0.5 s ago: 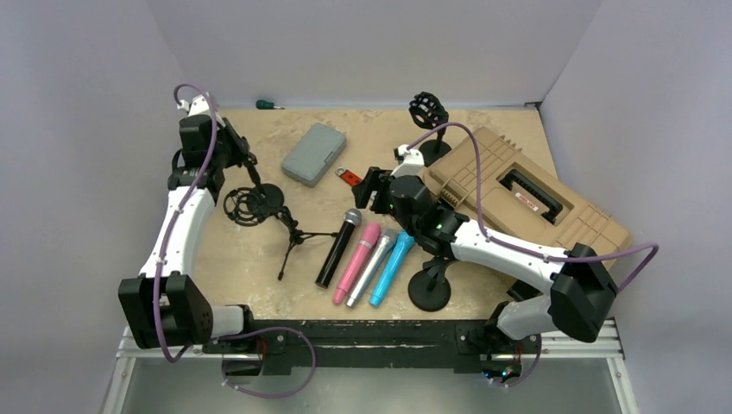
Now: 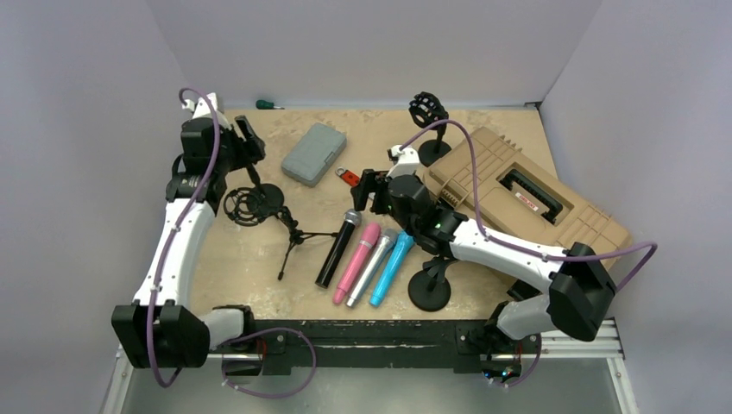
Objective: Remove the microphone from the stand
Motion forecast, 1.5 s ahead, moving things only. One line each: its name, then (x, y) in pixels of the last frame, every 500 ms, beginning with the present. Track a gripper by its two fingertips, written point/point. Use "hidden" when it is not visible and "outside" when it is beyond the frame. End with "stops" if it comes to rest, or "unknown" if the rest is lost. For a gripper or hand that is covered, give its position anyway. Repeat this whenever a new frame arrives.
robot's left gripper: (237, 151)/(262, 143) (269, 138)/(298, 147) (245, 127)/(284, 151) (221, 167)/(263, 194)
robot's right gripper: (353, 188)/(380, 186) (396, 161)/(433, 157) (483, 158)/(520, 155) (543, 175)/(572, 171)

